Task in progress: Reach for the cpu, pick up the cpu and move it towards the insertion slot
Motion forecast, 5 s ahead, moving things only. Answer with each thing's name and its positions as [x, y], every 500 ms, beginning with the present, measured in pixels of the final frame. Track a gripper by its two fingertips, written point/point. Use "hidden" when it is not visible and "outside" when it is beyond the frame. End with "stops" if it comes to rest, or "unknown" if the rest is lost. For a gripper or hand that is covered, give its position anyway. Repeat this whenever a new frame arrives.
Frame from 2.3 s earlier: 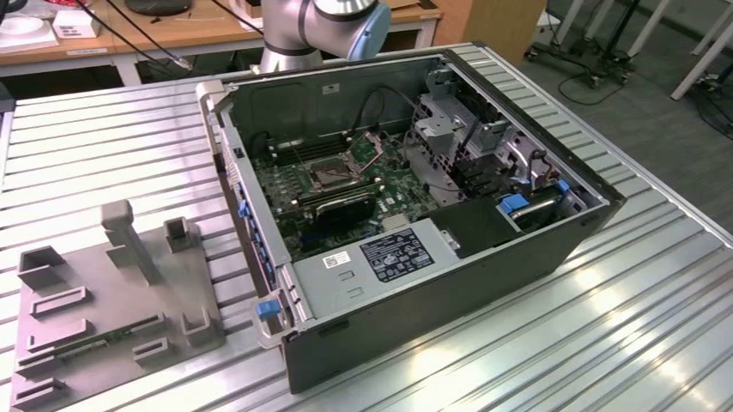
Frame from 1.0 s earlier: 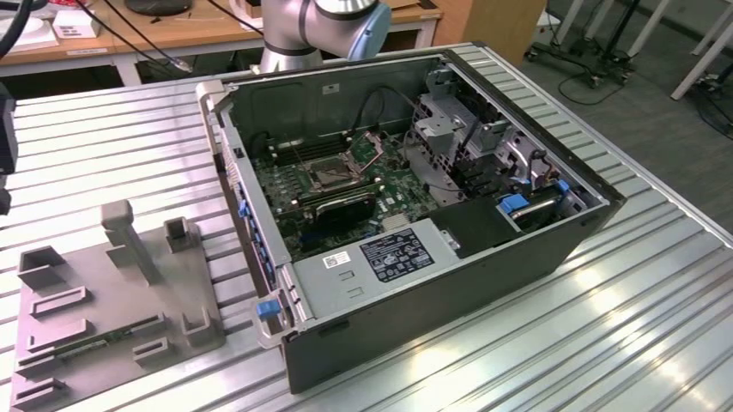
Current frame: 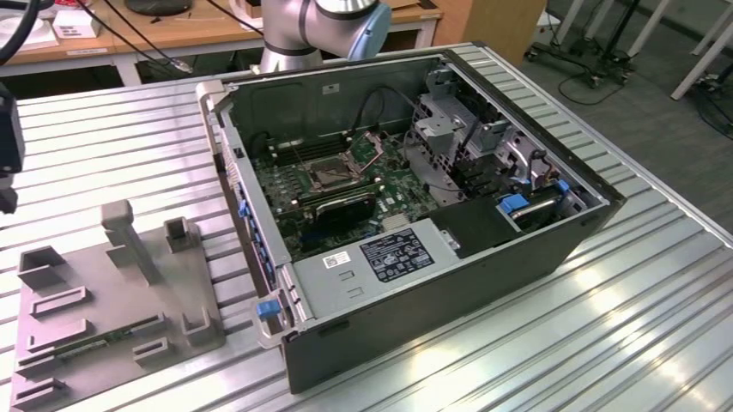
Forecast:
gripper: [158, 232]/[109, 238] [161, 232]/[111, 237] [163, 231]/[114, 237] [165, 231]/[116, 237] [167, 231]/[117, 236] [168, 231]/[119, 236] [170, 230]/[121, 236] [172, 230]/[123, 235] [174, 230]/[125, 235] stops

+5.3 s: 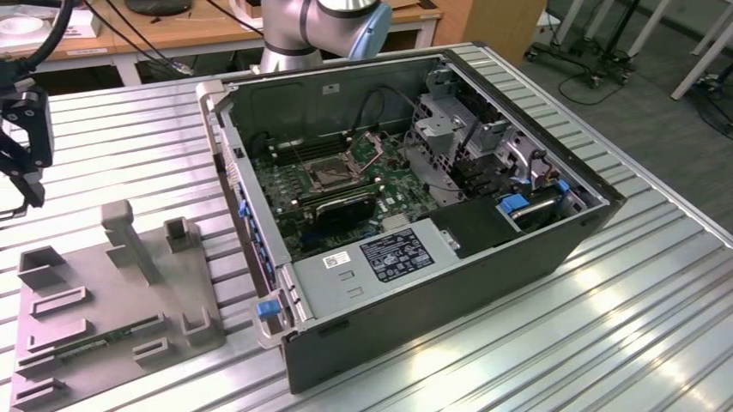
silver square CPU: [0, 203] [0, 202] [0, 201] [0, 200] [2, 200] [4, 199] [7, 199] [10, 198] [14, 198] [19, 197] [22, 196]
gripper: [179, 229]/[131, 234] [181, 229]/[133, 234] [183, 228]/[135, 234] [185, 228]/[137, 233] [188, 228]/[140, 233] [190, 227]/[142, 233] [192, 227]/[145, 232] [194, 227]/[147, 232] [197, 226]/[149, 231] [200, 226]/[153, 231] [202, 225]/[155, 231]

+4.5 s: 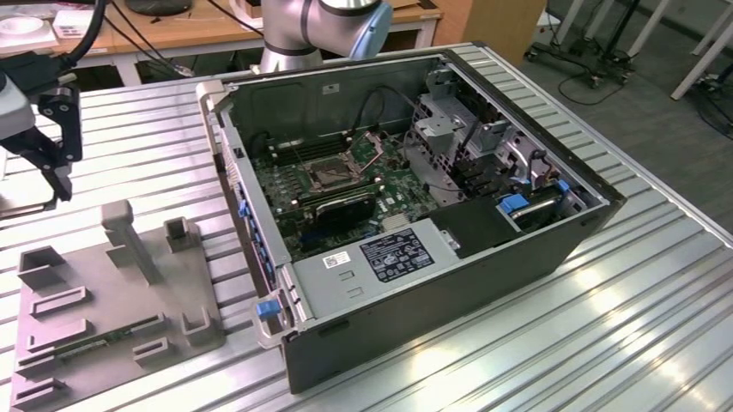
silver square CPU: [19, 197] [22, 196] [26, 195] [29, 195] [30, 194] [32, 193] [35, 193] [36, 193] [38, 192] stops
gripper: [200, 226]/[153, 231] [202, 225]/[155, 231] [205, 225]/[158, 230] [207, 225]/[160, 230] [207, 225]/[160, 230] [209, 224]/[162, 230] [210, 224]/[163, 229] [211, 224]/[164, 229] [213, 224]/[167, 229] stops

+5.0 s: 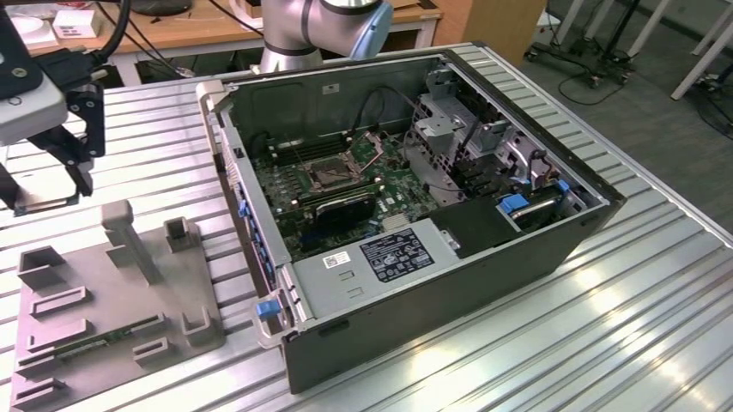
silver square CPU: [44, 191] [46, 190] [48, 190] [50, 189] [54, 188] [58, 188] [62, 188] [64, 187] [67, 186] [70, 185] [76, 184]
gripper: [217, 223]/[170, 228] [218, 223]/[172, 228] [220, 223]/[173, 228] [222, 222]/[175, 228] [225, 222]/[179, 227] [227, 222]/[182, 227] [229, 221]/[184, 226] [231, 221]/[186, 226] [233, 221]/[188, 226] stops

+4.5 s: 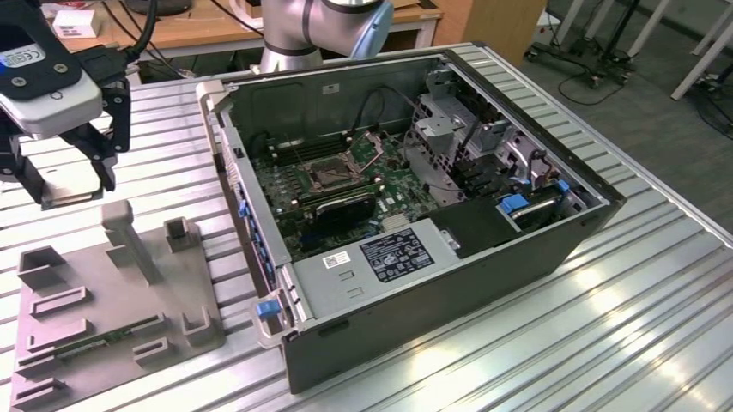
silver square CPU: [70, 185] [76, 184] [83, 183] [89, 181] [96, 180] [102, 179] [106, 178] [110, 177] [115, 175] [119, 175] [123, 174]
gripper: [235, 220]/[190, 225] [238, 220]/[193, 225] [241, 219]/[196, 224] [245, 219]/[200, 224] [253, 217]/[209, 222] [258, 217]/[214, 222] [261, 216]/[217, 221] [264, 216]/[220, 221] [267, 215]/[223, 220] [270, 215]/[227, 220] [273, 214]/[230, 219]

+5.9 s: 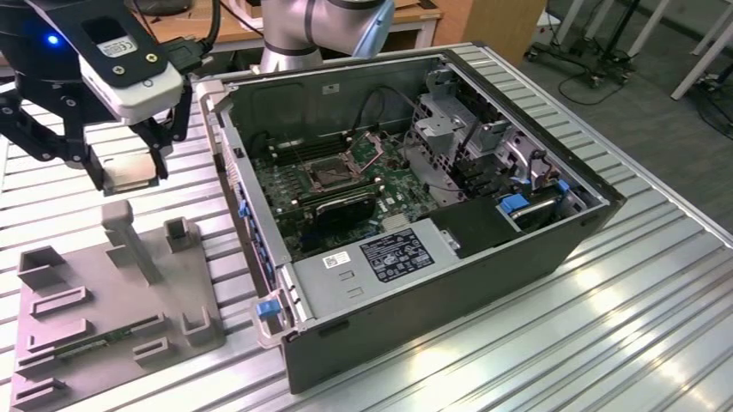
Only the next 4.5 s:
silver square CPU: [129, 173] [134, 172] [138, 171] [141, 171] [141, 170] [140, 168] [140, 167] [144, 166] [154, 164] [160, 162]
gripper: [278, 214]/[236, 218] [281, 213]/[239, 218] [284, 213]/[242, 217] [286, 213]/[243, 217] [286, 212]/[244, 217] [286, 211]/[243, 216] [286, 210]/[243, 214] [289, 209]/[247, 214] [297, 208]/[255, 213] [307, 207]/[265, 211]

